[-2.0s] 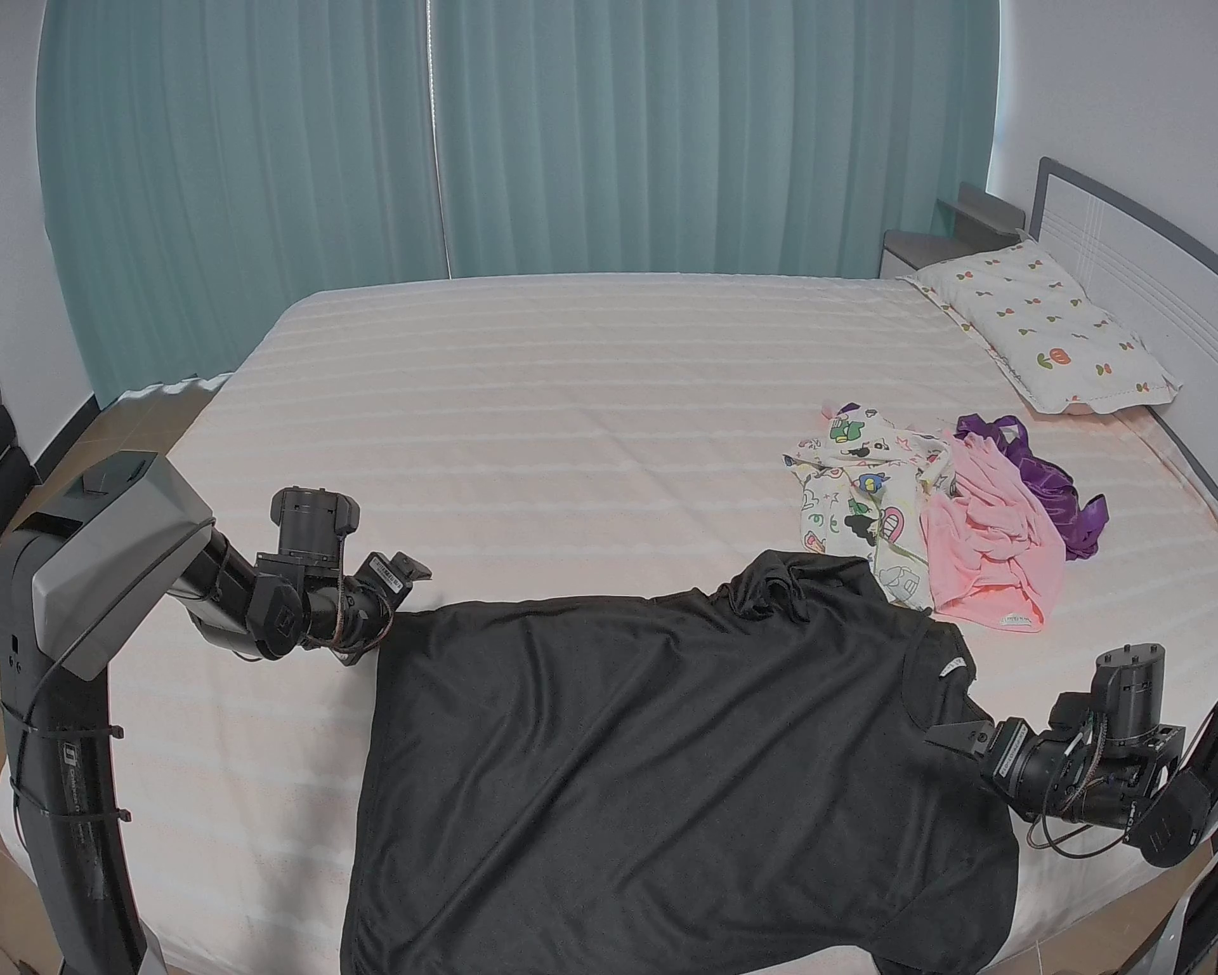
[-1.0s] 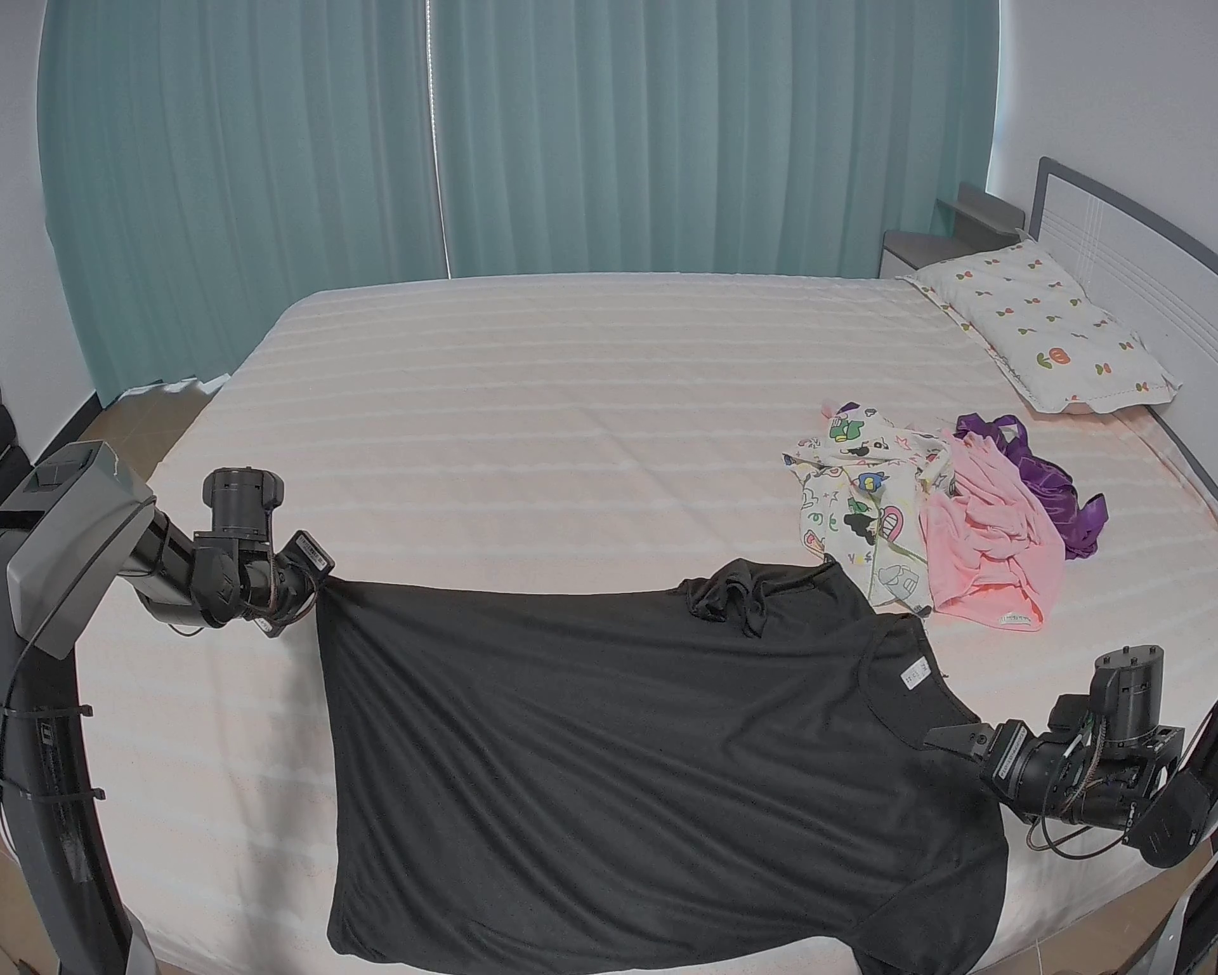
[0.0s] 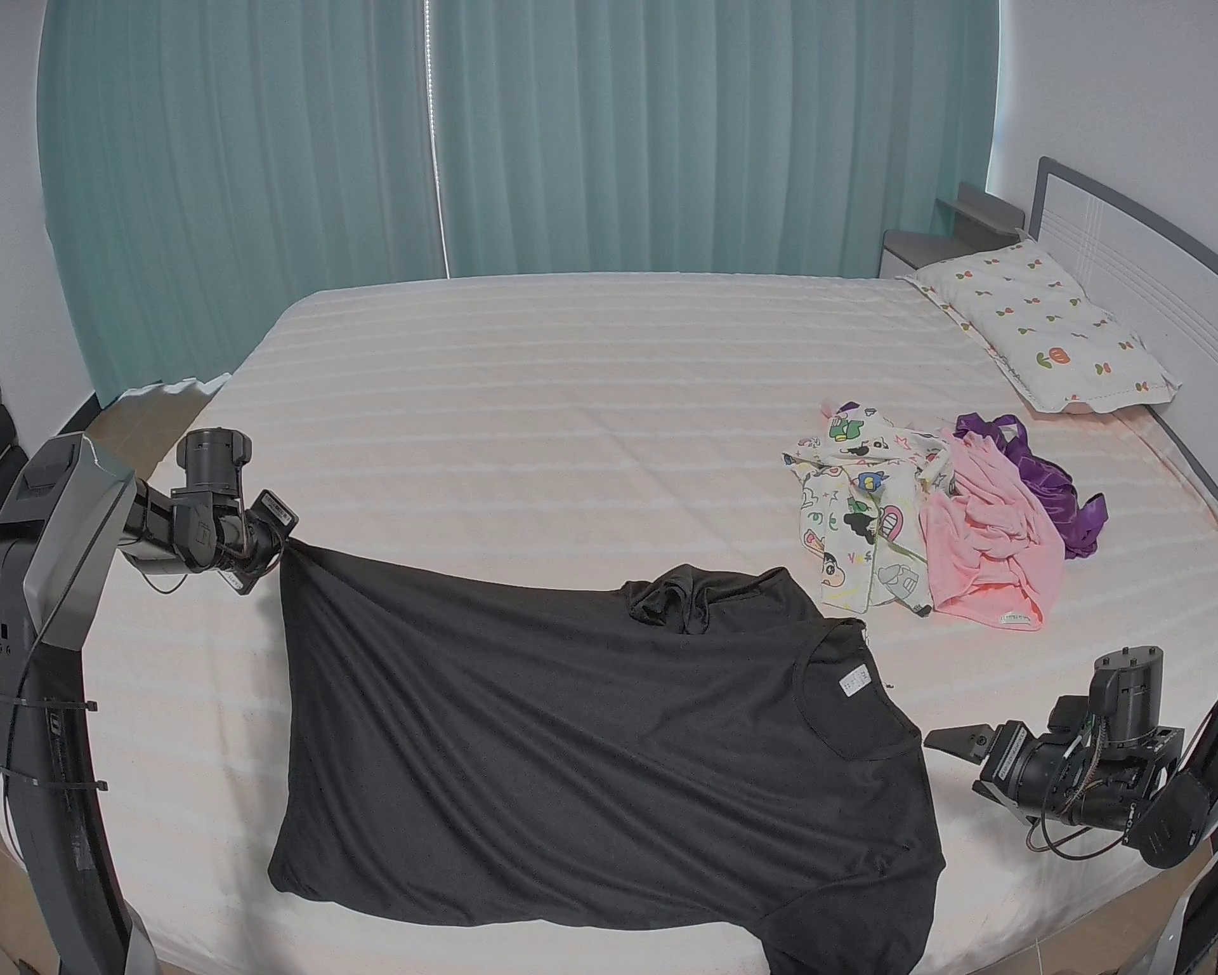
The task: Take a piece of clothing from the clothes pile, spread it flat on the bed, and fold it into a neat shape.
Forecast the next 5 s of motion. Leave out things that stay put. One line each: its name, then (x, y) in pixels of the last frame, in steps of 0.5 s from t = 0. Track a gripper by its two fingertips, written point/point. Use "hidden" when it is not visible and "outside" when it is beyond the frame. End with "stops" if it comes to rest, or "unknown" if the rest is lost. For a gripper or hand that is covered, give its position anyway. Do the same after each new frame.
black T-shirt: (613, 748) (613, 752) (614, 745) (619, 706) (620, 695) (620, 695) (619, 695) (602, 703) (593, 707) stops
robot's left gripper: (283, 547)/(285, 543) (266, 591)/(308, 528) (264, 699)/(304, 622) (273, 795)/(307, 720) (281, 808)/(319, 741) (291, 806)/(333, 742) (308, 803)/(311, 800) (268, 846)/(272, 845) (249, 864)/(253, 862) (228, 847)/(287, 813) (228, 830)/(274, 779)
robot's right gripper: (931, 736)/(977, 781) (931, 736)/(977, 781) (931, 737)/(977, 782) (930, 743)/(976, 788) (929, 744)/(975, 788) (928, 744)/(975, 788) (928, 744)/(974, 788) (928, 743)/(975, 787) (928, 744)/(974, 788) (930, 727)/(973, 777) (894, 669)/(933, 725)

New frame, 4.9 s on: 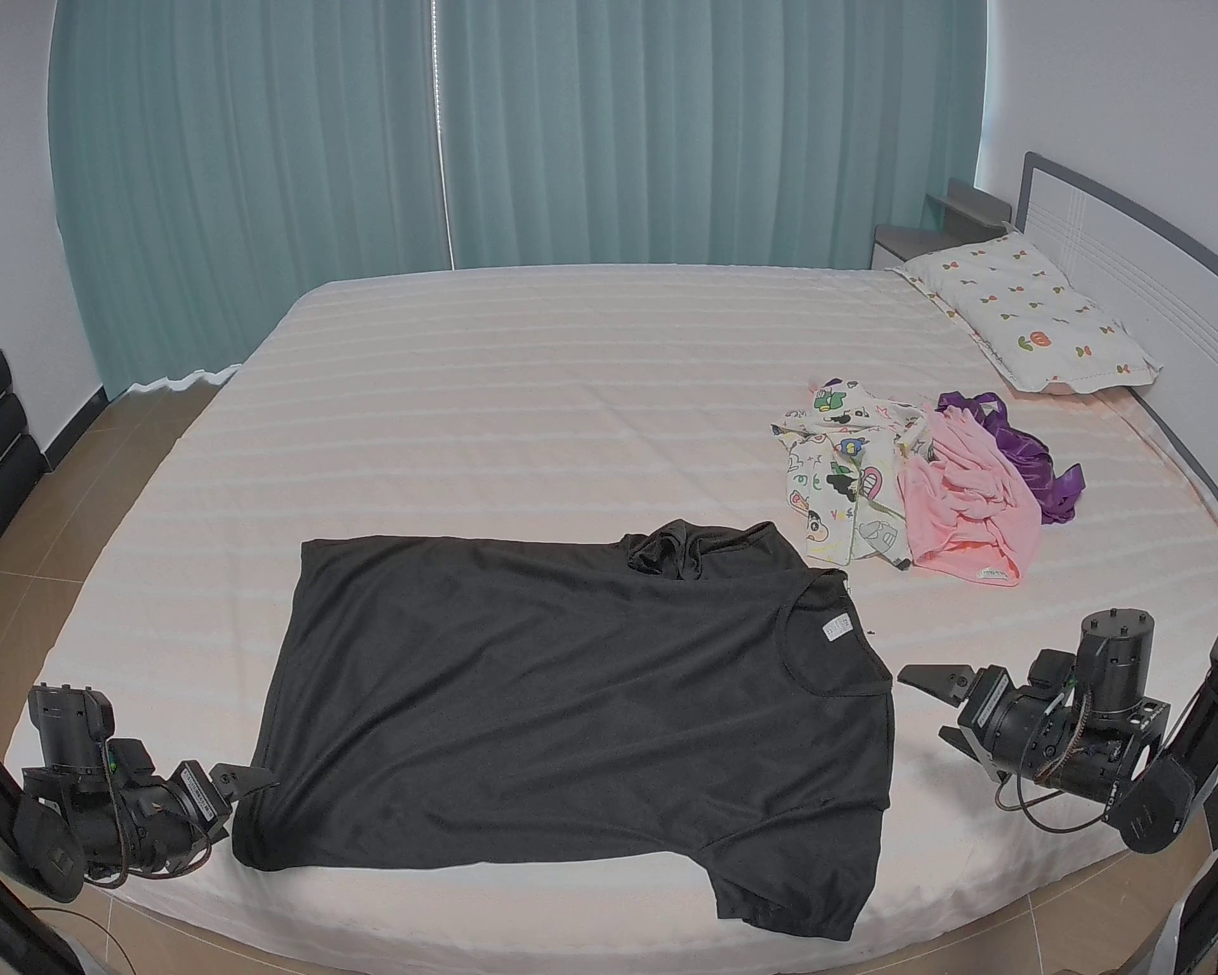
black T-shirt: (590, 708) (601, 710) (628, 705) (630, 715) (614, 743) (613, 767) stops
robot's left gripper: (226, 830)/(273, 779) (230, 829)/(274, 775) (232, 829)/(271, 769) (236, 826)/(273, 763) (235, 812)/(267, 743) (232, 809)/(264, 740) (233, 814)/(265, 746) (236, 817)/(267, 748) stops
robot's right gripper: (906, 671)/(945, 728) (865, 664)/(910, 718) (851, 619)/(894, 676) (807, 539)/(854, 600) (759, 518)/(810, 578) (724, 521)/(777, 577) (703, 537)/(758, 591) (747, 553)/(750, 556) (769, 504)/(780, 519) (767, 488)/(812, 548) (731, 531)/(787, 591)

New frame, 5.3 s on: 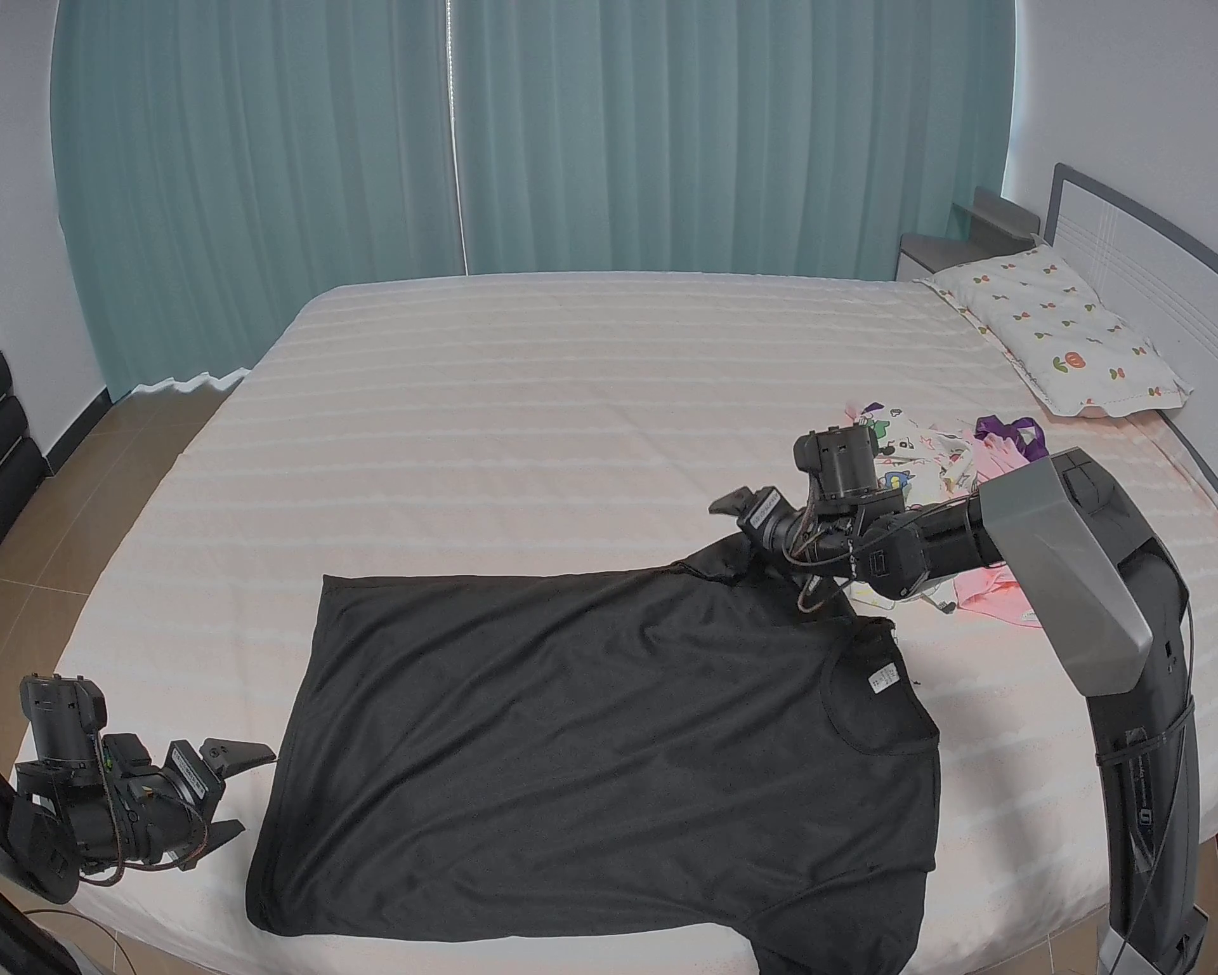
black T-shirt: (619, 760) (620, 756) (620, 754) (621, 742) (623, 704) (626, 653) (628, 647) (647, 653) stops
robot's left gripper: (241, 823)/(272, 754) (241, 823)/(272, 753) (243, 824)/(273, 754) (262, 836)/(288, 765) (269, 844)/(294, 773) (268, 846)/(295, 778) (264, 845)/(289, 776) (283, 862)/(315, 799) (291, 869)/(323, 804) (304, 826)/(344, 762) (319, 823)/(357, 757)
robot's right gripper: (718, 504)/(771, 564) (702, 396)/(749, 451) (713, 477)/(771, 523) (797, 552)/(860, 600) (888, 676)/(944, 730) (913, 710)/(949, 769) (908, 721)/(942, 783) (904, 728)/(940, 790) stops

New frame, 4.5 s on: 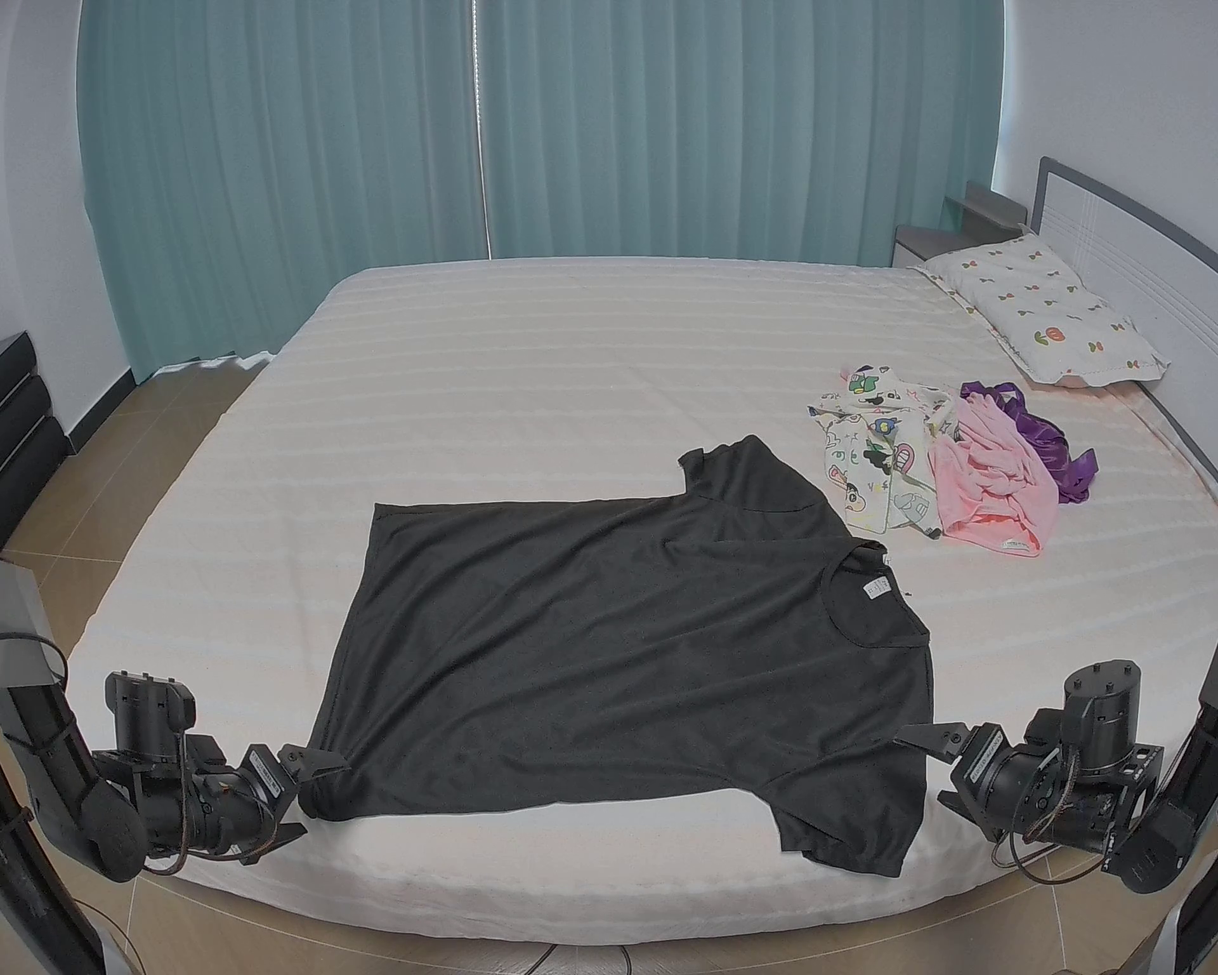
robot's left gripper: (304, 826)/(344, 762) (319, 823)/(357, 757) (319, 822)/(357, 756) (329, 792)/(331, 788) (317, 751)/(319, 747) (296, 736)/(296, 731) stops
robot's right gripper: (903, 731)/(943, 791) (903, 732)/(942, 791) (902, 733)/(942, 793) (900, 735)/(940, 794) (876, 716)/(922, 767) (874, 717)/(923, 761) (896, 697)/(945, 738) (907, 699)/(910, 702) (919, 655)/(922, 658) (908, 643)/(947, 685) (893, 723)/(938, 759)

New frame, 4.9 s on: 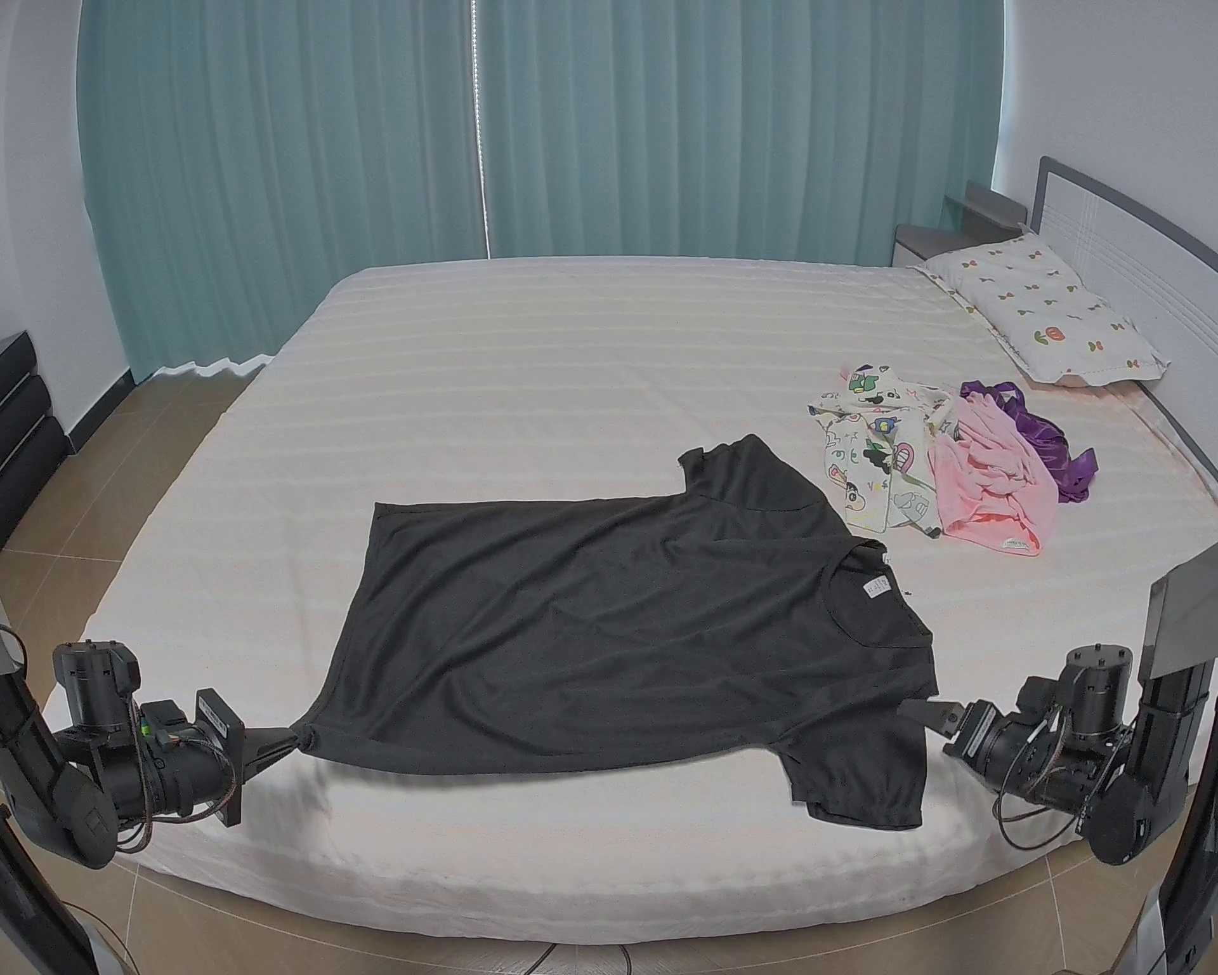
black T-shirt: (647, 632) (647, 632) (647, 632) (648, 634) (648, 643) (647, 657) (648, 676) (649, 697) (647, 708) (643, 722) (650, 691)
robot's left gripper: (295, 740)/(295, 735) (291, 736)/(292, 731) (291, 735)/(292, 731) (291, 736)/(292, 731) (283, 736)/(284, 731) (276, 767)/(277, 762) (272, 811)/(274, 808) (270, 853)/(273, 849) (269, 874)/(272, 872) (270, 900)/(274, 898) (249, 811)/(252, 807)
robot's right gripper: (906, 702)/(949, 742) (874, 774)/(925, 806) (864, 786)/(914, 814) (898, 801)/(901, 803) (922, 806)/(925, 807) (957, 827)/(961, 827) (974, 831)/(978, 831) (978, 873)/(981, 873) (980, 896)/(984, 895) (977, 916)/(981, 914) (979, 780)/(982, 780)

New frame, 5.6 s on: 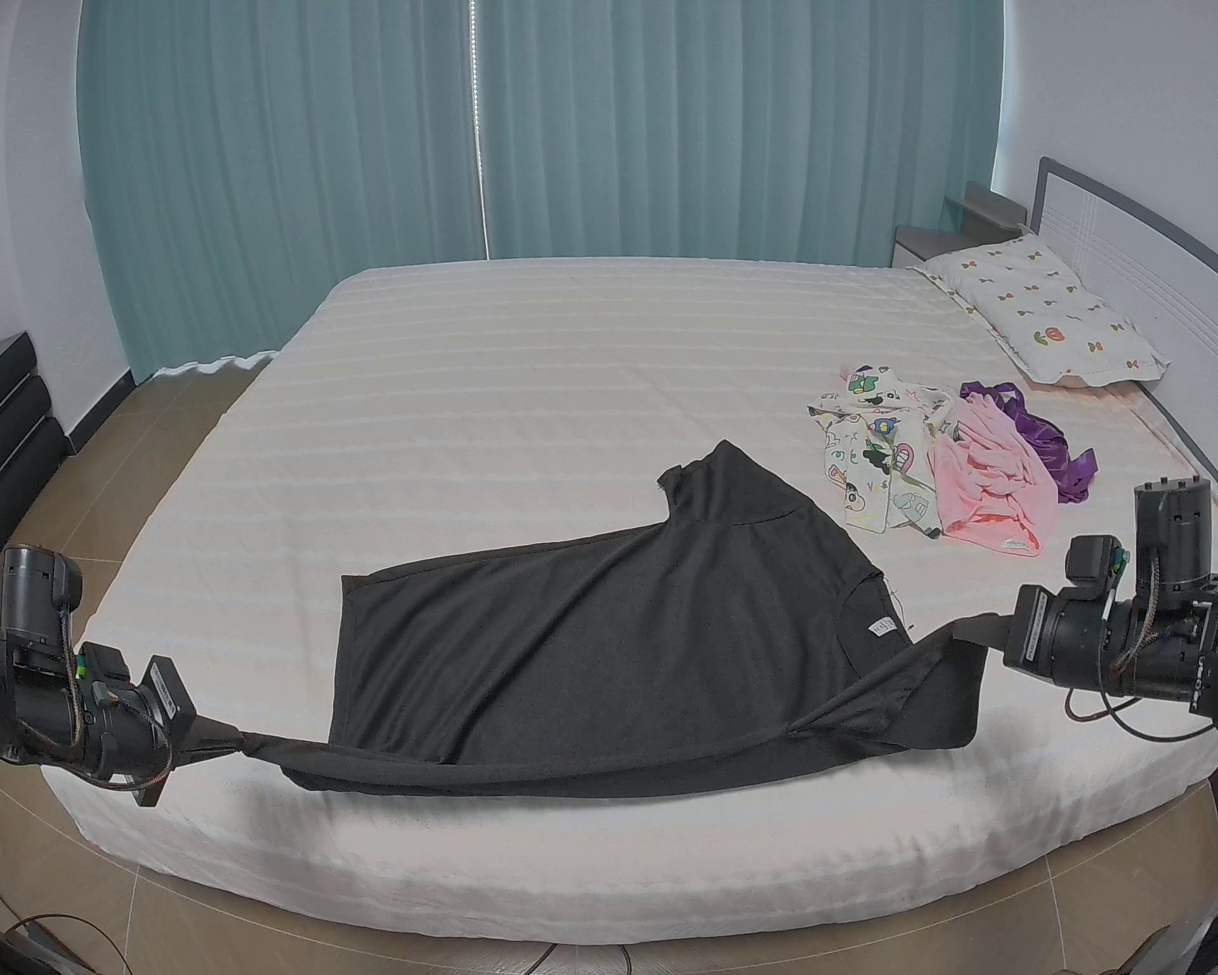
robot's left gripper: (239, 742)/(242, 738) (249, 690)/(251, 685) (263, 678)/(265, 673) (287, 671)/(289, 666) (310, 669)/(312, 665) (315, 691)/(333, 656) (296, 728)/(336, 648) (296, 764)/(333, 681) (305, 777)/(340, 693) stops
robot's right gripper: (960, 625)/(964, 627) (958, 562)/(962, 564) (948, 565)/(951, 567) (923, 555)/(927, 557) (899, 576)/(902, 578) (889, 593)/(892, 596) (899, 606)/(902, 608) (927, 682)/(930, 684) (892, 692)/(955, 730) (883, 637)/(939, 679) (874, 638)/(912, 672)

